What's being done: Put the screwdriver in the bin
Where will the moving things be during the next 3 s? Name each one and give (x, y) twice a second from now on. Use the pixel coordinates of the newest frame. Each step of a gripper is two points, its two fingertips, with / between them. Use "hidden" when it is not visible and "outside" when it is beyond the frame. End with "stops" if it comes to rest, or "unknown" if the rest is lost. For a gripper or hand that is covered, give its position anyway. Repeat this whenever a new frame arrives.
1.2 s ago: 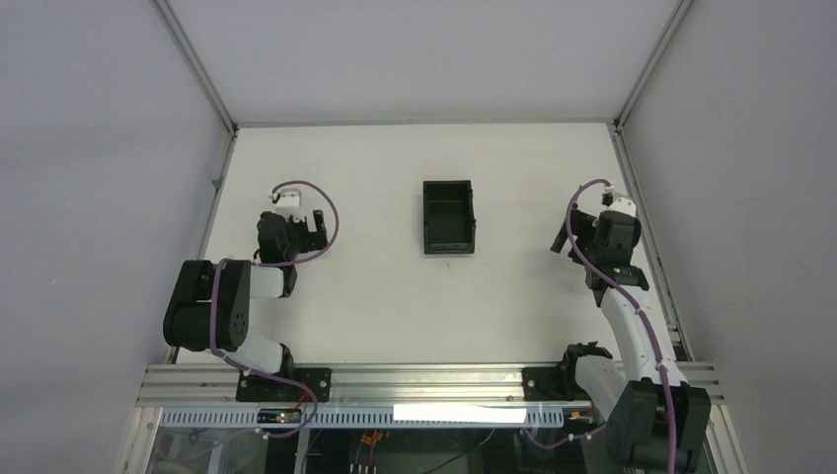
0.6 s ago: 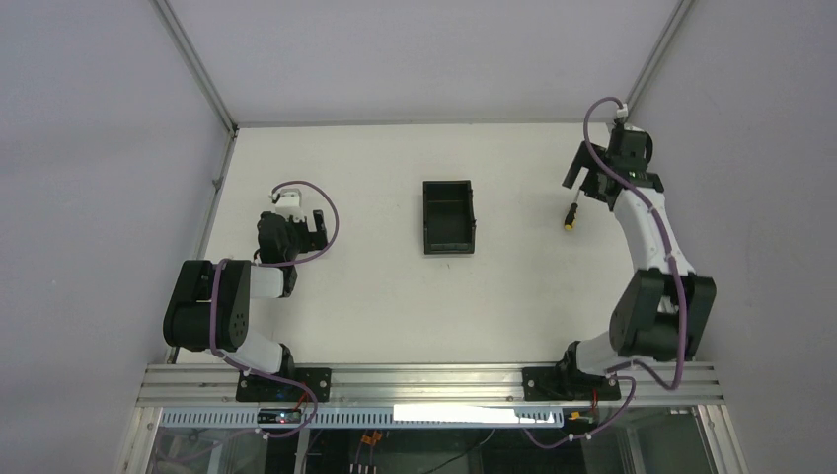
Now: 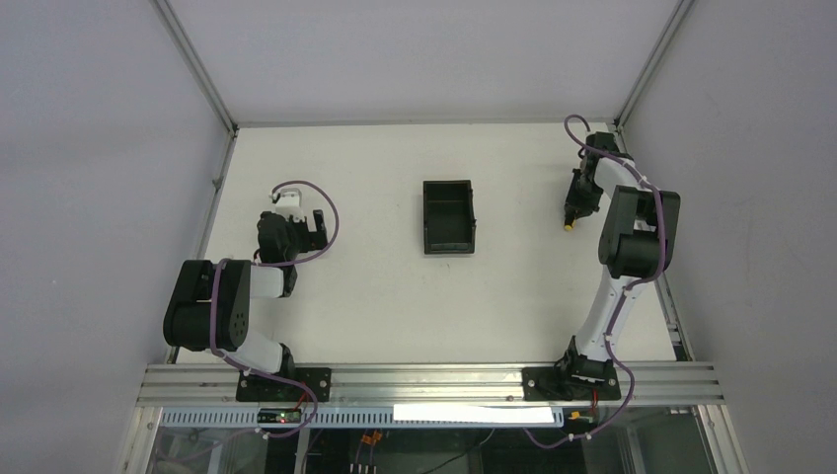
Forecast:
black and yellow screwdriver: (573, 211) (548, 206) (480, 205) (455, 215) (452, 221) stops
right gripper: (566, 213)/(575, 216) (543, 210)/(552, 211) (479, 213)/(487, 209) (456, 222)/(466, 216) (451, 228)/(466, 220) (495, 216)/(514, 214) (555, 201)/(574, 208)

